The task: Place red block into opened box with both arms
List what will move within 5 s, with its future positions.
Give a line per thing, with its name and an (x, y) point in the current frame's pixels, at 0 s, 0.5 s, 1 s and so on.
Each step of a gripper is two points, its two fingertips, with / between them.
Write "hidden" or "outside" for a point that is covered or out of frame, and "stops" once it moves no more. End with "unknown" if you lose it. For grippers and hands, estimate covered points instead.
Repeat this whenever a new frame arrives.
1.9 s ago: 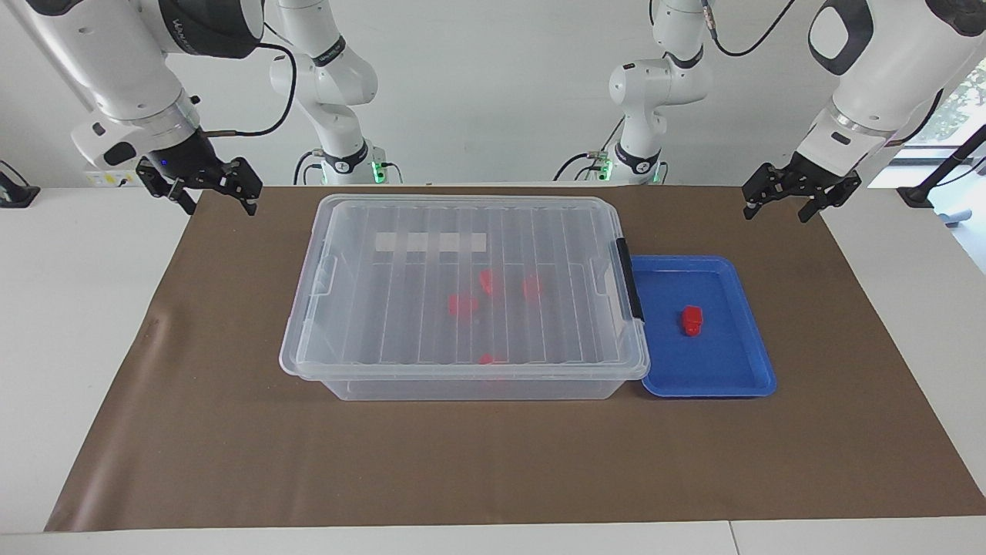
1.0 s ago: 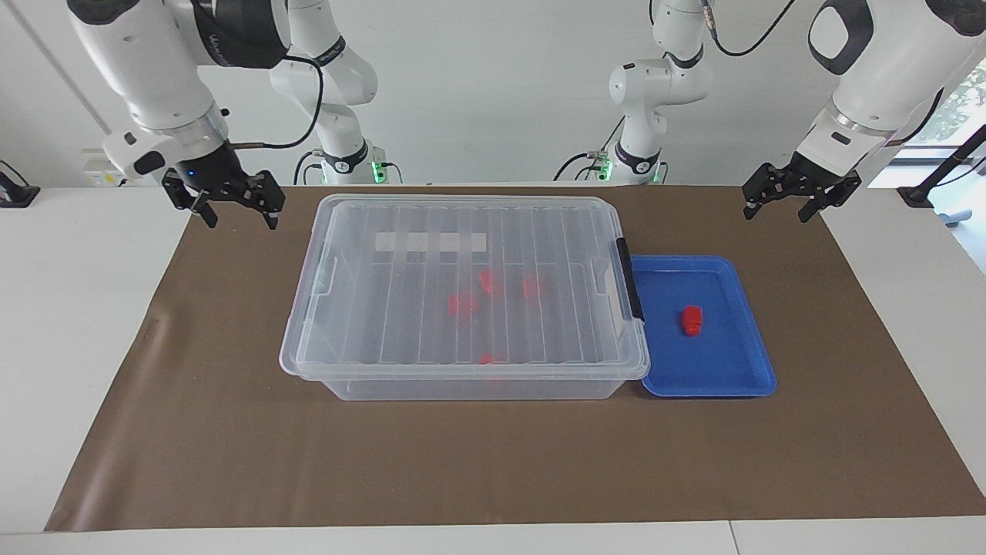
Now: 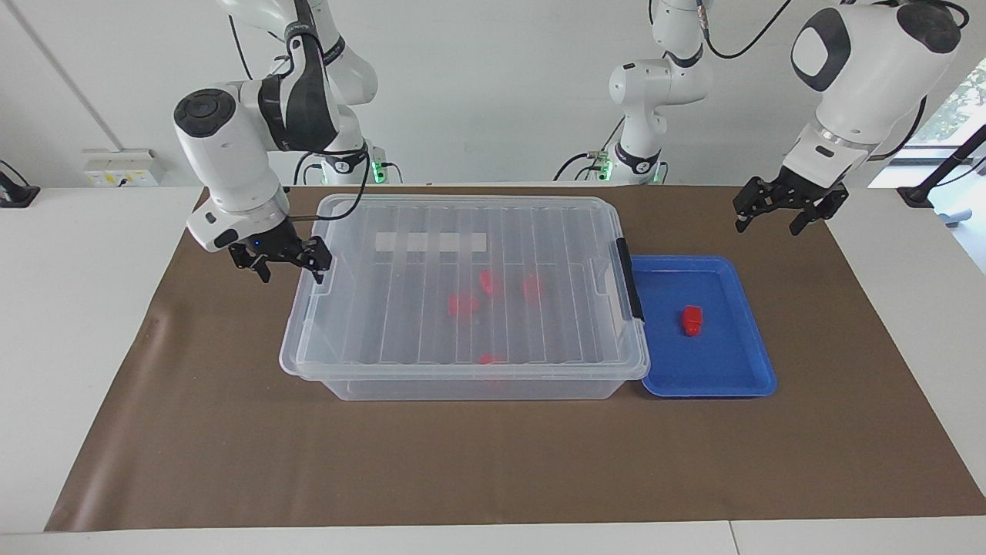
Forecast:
clear plastic lid: (465, 282) (465, 282) (451, 282) (423, 281) (397, 281) (377, 280) (361, 279) (350, 279) stops
red block: (692, 319) (692, 319) (692, 319) (692, 319) (692, 320) (695, 317) (690, 283) (633, 252) (584, 271) (561, 305) (557, 325)
robot's left gripper: (745, 226)/(796, 228) (720, 262)/(766, 265) (687, 302)/(730, 307) (672, 317)/(713, 323) (675, 319)/(710, 322) (685, 322)/(700, 322) (691, 283)/(707, 284) (624, 252)/(642, 253) (569, 268)/(586, 268) (549, 307)/(565, 307) (548, 331)/(563, 330)
robot's right gripper: (269, 279)/(318, 280) (273, 286)/(321, 287) (249, 287)/(298, 288) (224, 287)/(273, 286) (197, 286)/(248, 283) (176, 284)/(227, 279) (164, 282)/(216, 276) (147, 279)/(199, 271) (142, 273)/(196, 264) (150, 238)/(207, 230) (148, 207)/(206, 203)

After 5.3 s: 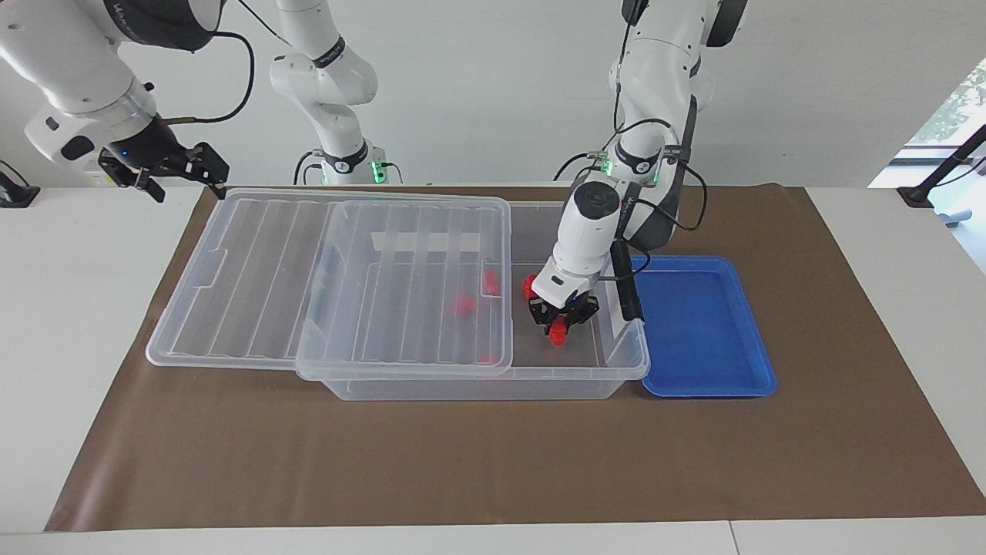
clear plastic lid: (347, 279) (347, 279) (347, 279) (347, 279) (347, 279) (347, 279) (347, 279) (349, 279) (364, 281) (389, 281) (413, 282)
robot's left gripper: (548, 332)/(563, 332) (542, 332)/(576, 332) (552, 309)/(595, 309) (581, 254)/(627, 251) (655, 261)/(703, 258) (707, 252)/(757, 251) (743, 228)/(796, 228) stops
robot's right gripper: (163, 197)/(221, 194) (171, 199)/(229, 198) (177, 214)/(234, 213) (179, 214)/(236, 212) (178, 213)/(235, 211) (163, 216)/(210, 214) (152, 251)/(153, 251) (169, 268)/(170, 268) (193, 274)/(194, 274) (224, 278)/(225, 278) (247, 280)/(247, 280)

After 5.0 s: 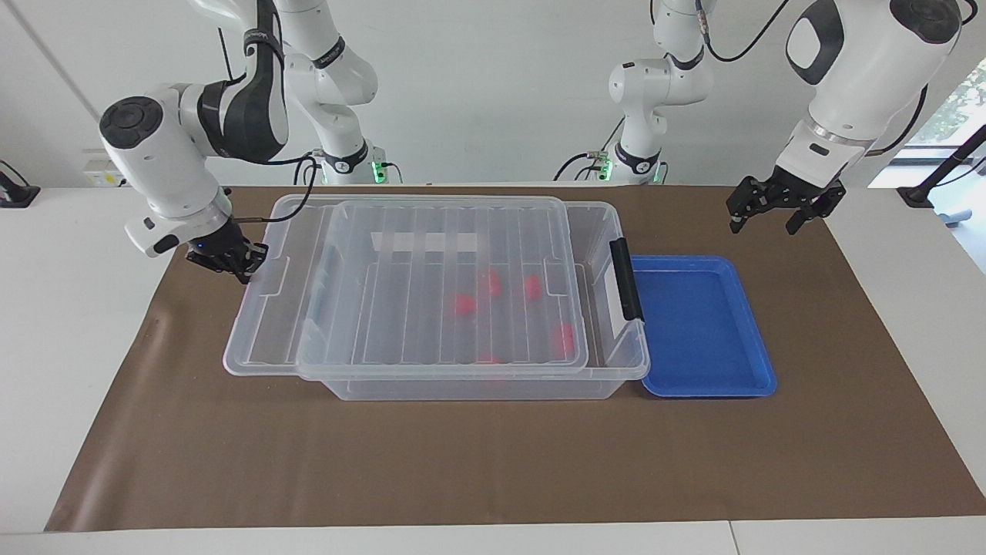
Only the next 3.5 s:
clear plastic lid: (413, 282) (432, 282) (452, 282) (464, 282) stops
robot's right gripper: (246, 280)/(247, 280) (265, 281)/(266, 281) (283, 280)/(283, 280) (299, 279)/(300, 279) (299, 278)/(300, 279) (255, 251)/(287, 255) (198, 205)/(253, 215) (182, 215)/(237, 221)

